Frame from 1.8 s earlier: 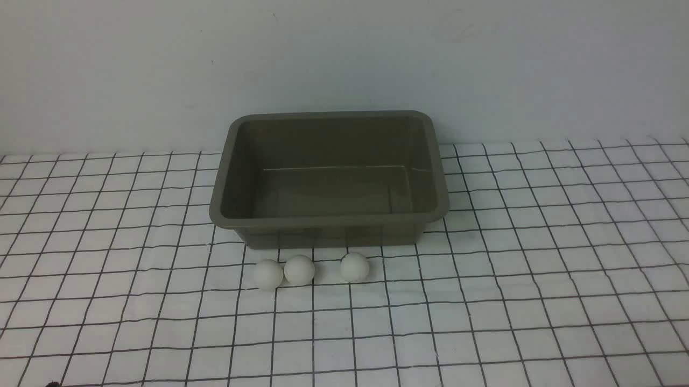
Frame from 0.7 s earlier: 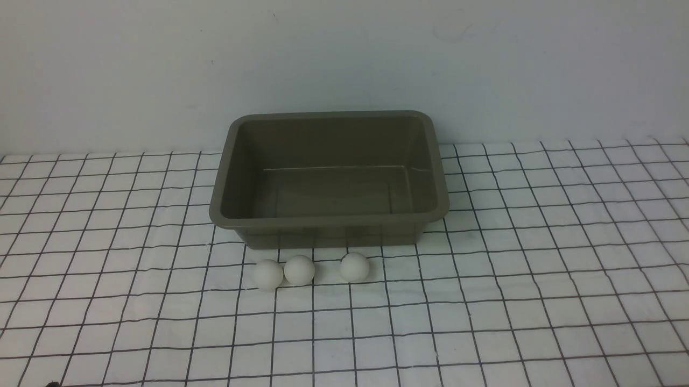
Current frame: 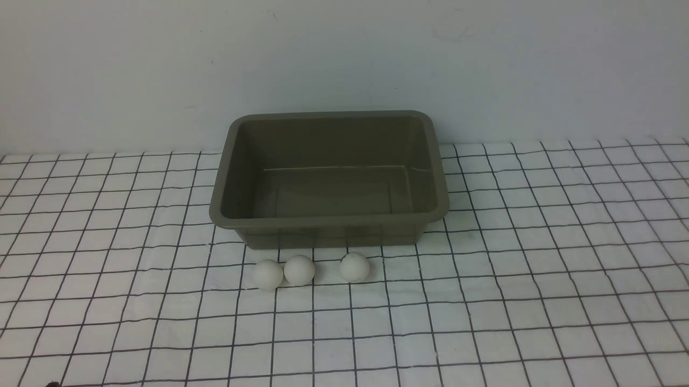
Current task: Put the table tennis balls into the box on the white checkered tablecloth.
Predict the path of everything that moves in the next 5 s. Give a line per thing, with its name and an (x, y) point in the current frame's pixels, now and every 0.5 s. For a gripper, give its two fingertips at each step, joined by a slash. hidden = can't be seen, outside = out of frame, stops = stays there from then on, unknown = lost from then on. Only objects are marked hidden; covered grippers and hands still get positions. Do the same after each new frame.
robot's right gripper: outside outside outside (601, 359)/(638, 332) (540, 318)/(565, 289) (557, 185)/(587, 155) (621, 136)/(659, 110) (501, 149)/(527, 126) (399, 260)/(419, 235) (349, 281)/(379, 249) (340, 290)/(369, 260)

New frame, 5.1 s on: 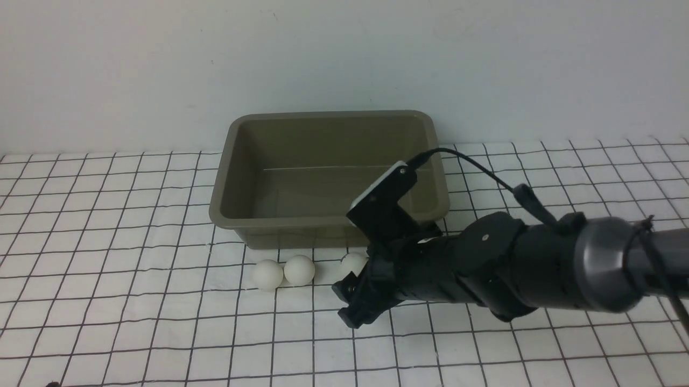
white table tennis ball: (354, 268) (354, 268) hidden hidden hidden hidden (343, 200) hidden (401, 191) (399, 178) (398, 174)
robot's right gripper: (339, 288)/(368, 259) (336, 280)/(365, 253) (337, 274)/(367, 248) (329, 276)/(358, 251) (334, 274)/(354, 257) (353, 283)/(374, 265) (335, 175)/(359, 160) (370, 167)/(400, 150) (400, 34)/outside (419, 106)/(454, 70) (496, 92)/(537, 47)

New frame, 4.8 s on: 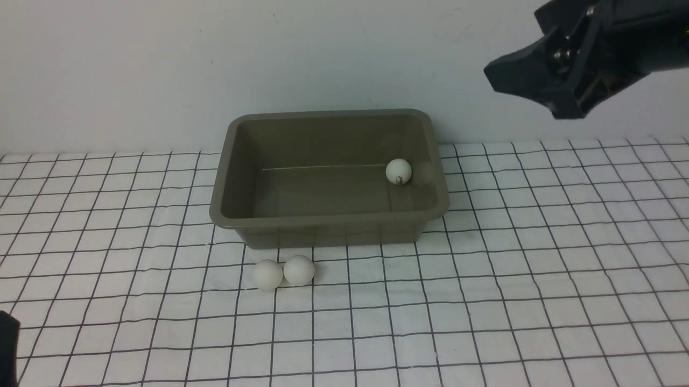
white table tennis ball: (398, 171) (398, 180) (397, 189) stops
white table tennis ball: (268, 274) (268, 274) (268, 274) (268, 274) (268, 274) (268, 274) (268, 274) hidden hidden (298, 208) (298, 200)
robot's left gripper: outside/(10, 326) outside (79, 284)/(128, 311) (167, 260)/(197, 279) (200, 239)/(226, 252) (235, 276)/(260, 292) (243, 243)/(272, 261) (256, 261)/(284, 277) (293, 259)/(310, 267) (291, 153)/(309, 168) (284, 142)/(316, 159)
robot's right gripper: (493, 74)/(535, 28) (500, 99)/(540, 54) (490, 105)/(529, 62) (490, 110)/(529, 66) (489, 112)/(528, 69) (489, 109)/(528, 66) (494, 110)/(532, 66) (495, 111)/(533, 67) (495, 115)/(533, 71) (498, 134)/(534, 90) (500, 134)/(536, 89)

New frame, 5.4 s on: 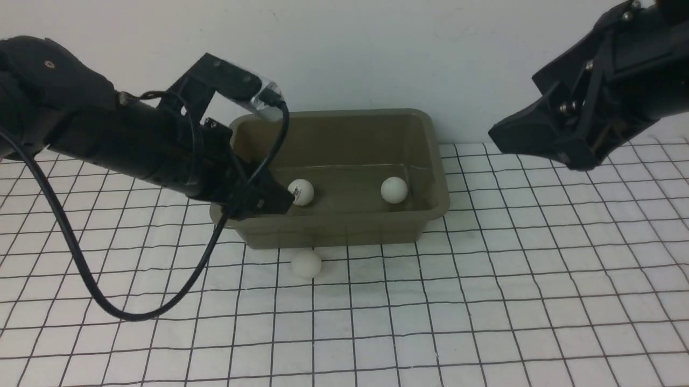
white table tennis ball: (300, 192) (309, 191) (321, 197) (334, 203) (343, 206) (344, 206) (339, 206) (333, 206) (327, 206) stops
robot's left gripper: (267, 181)/(293, 199) (286, 252)/(312, 272) (276, 365)/outside (283, 263)/(304, 277) (303, 262)/(339, 276) (309, 262)/(345, 271) (289, 261)/(325, 269) (288, 260)/(323, 268) (301, 251)/(336, 260) (307, 262)/(332, 269) (315, 256)/(340, 269)

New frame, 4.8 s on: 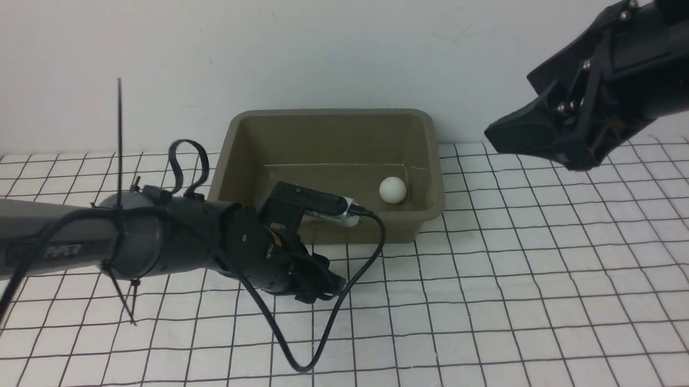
white table tennis ball: hidden (248, 154) (253, 166) (261, 181) (268, 196) (269, 193) (269, 196) stops
robot's left gripper: (304, 279)/(329, 288) (285, 148)/(312, 159) (248, 146)/(288, 166) (245, 131)/(283, 145) (253, 112)/(290, 125) (257, 115)/(294, 127) (273, 98)/(312, 111) (314, 37)/(357, 52) (325, 36)/(369, 51) (175, 58)/(230, 89) outside/(8, 208)
robot's right gripper: (495, 136)/(530, 90) (495, 135)/(530, 89) (525, 78)/(567, 24) outside outside outside outside outside stops

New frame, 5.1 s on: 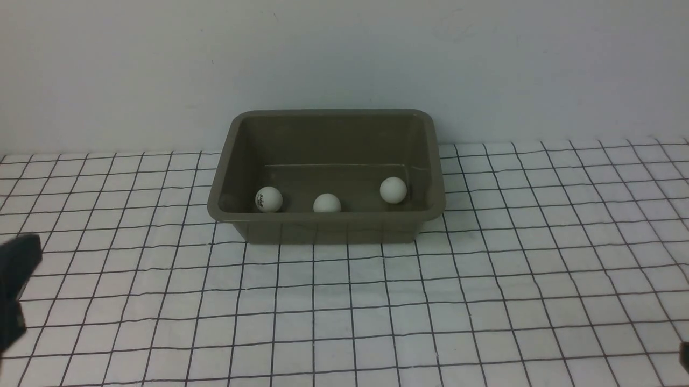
robot's left gripper: outside/(27, 238) outside/(14, 369) outside stops
robot's right gripper: outside outside outside outside outside (680, 291)/outside outside outside outside stops

